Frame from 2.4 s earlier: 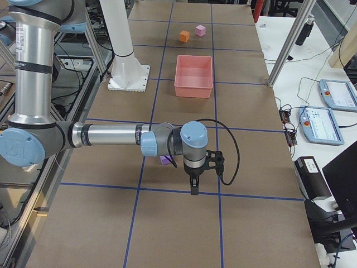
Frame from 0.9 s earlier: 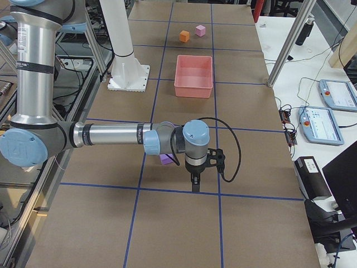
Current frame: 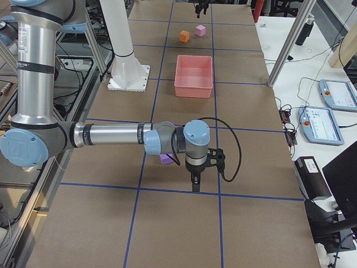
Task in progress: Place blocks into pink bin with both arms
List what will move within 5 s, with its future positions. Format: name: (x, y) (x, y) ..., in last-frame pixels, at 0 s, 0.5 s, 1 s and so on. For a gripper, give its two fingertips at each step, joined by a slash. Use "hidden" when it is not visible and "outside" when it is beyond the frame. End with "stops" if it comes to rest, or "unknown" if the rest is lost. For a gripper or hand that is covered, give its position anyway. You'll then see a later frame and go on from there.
pink block: (200, 31) (200, 31) (200, 31) (200, 31) (201, 34) (203, 41) (204, 47) (198, 60) (197, 68) (197, 74) (197, 76)
robot's left gripper: (203, 14)/(197, 17) (204, 19)/(198, 22) (203, 22)/(197, 25) (202, 26)/(196, 29) (202, 29)/(197, 31) (209, 31)/(207, 33) (205, 45)/(205, 46) (196, 60)/(197, 63) (195, 56)/(194, 61) (197, 32)/(194, 38) (206, 15)/(200, 21)
robot's right gripper: (195, 170)/(196, 189) (195, 170)/(196, 189) (195, 170)/(196, 189) (195, 170)/(195, 189) (195, 170)/(195, 189) (195, 170)/(196, 189) (197, 166)/(199, 184) (197, 163)/(199, 181) (199, 151)/(201, 169) (202, 131)/(203, 146) (200, 122)/(203, 135)

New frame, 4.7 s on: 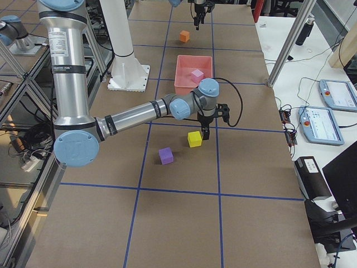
yellow block: (195, 139) (195, 139) (195, 139) (196, 133) (197, 126) (194, 110) (191, 94) (189, 82) (190, 82) hidden hidden
robot's left gripper: (201, 23)/(197, 29) (207, 13)/(201, 18) (208, 12)/(201, 17) (208, 12)/(201, 17) (207, 12)/(201, 17) (207, 13)/(201, 17) (207, 14)/(201, 18) (209, 16)/(203, 21) (202, 15)/(198, 19) (193, 19)/(189, 23) (186, 26)/(182, 31)
robot's right gripper: (203, 125)/(204, 139) (197, 123)/(201, 135) (193, 129)/(198, 141) (192, 134)/(196, 145) (197, 121)/(198, 129) (202, 88)/(202, 95) (193, 69)/(192, 76) (189, 67)/(187, 77) (197, 69)/(195, 79) (203, 80)/(204, 91) (199, 100)/(201, 113)

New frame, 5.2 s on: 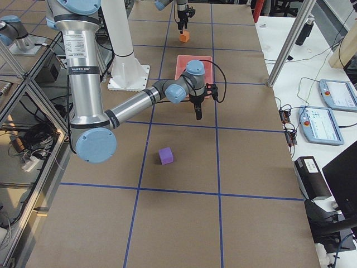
orange block: (185, 36) (185, 36) (186, 36) (188, 37) (189, 39) (188, 46) (187, 63) (186, 73) stops
robot's left gripper: (185, 28)/(181, 33) (186, 31)/(181, 36) (187, 34)/(183, 38) (188, 34)/(185, 37) (193, 36)/(191, 40) (190, 46)/(189, 50) (189, 48)/(188, 54) (191, 44)/(189, 51) (197, 33)/(192, 40) (201, 25)/(194, 31) (201, 25)/(195, 30)
robot's right gripper: (196, 107)/(199, 119) (195, 109)/(197, 122) (195, 110)/(197, 123) (193, 116)/(195, 129) (186, 135)/(190, 150) (183, 148)/(187, 163) (180, 149)/(183, 164) (178, 149)/(181, 164) (173, 148)/(176, 163) (168, 148)/(171, 163) (165, 148)/(169, 163)

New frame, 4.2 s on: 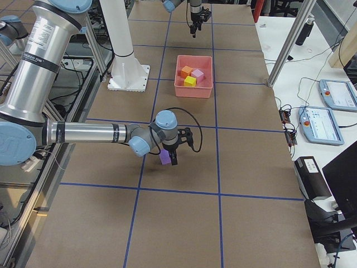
purple block: (166, 156) (166, 156) (166, 157) (166, 157) (176, 143) (184, 128) (190, 105) (196, 82) (199, 73) (198, 80) (197, 86)
robot's right gripper: (171, 147)/(174, 162) (167, 148)/(170, 163) (165, 148)/(168, 162) (162, 150)/(166, 163) (165, 148)/(168, 157) (185, 121)/(187, 131) (201, 82)/(200, 90) (199, 66)/(197, 73) (199, 71)/(197, 77) (198, 70)/(196, 79) (202, 71)/(201, 80)

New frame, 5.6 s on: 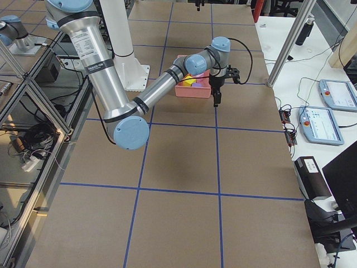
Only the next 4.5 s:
robot's left gripper: (202, 5)/(198, 10) outside outside stops
robot's right gripper: (213, 95)/(215, 106) (209, 124)/(214, 138) (198, 146)/(202, 163) (193, 152)/(195, 169) (192, 152)/(195, 170) (191, 154)/(193, 171) stops

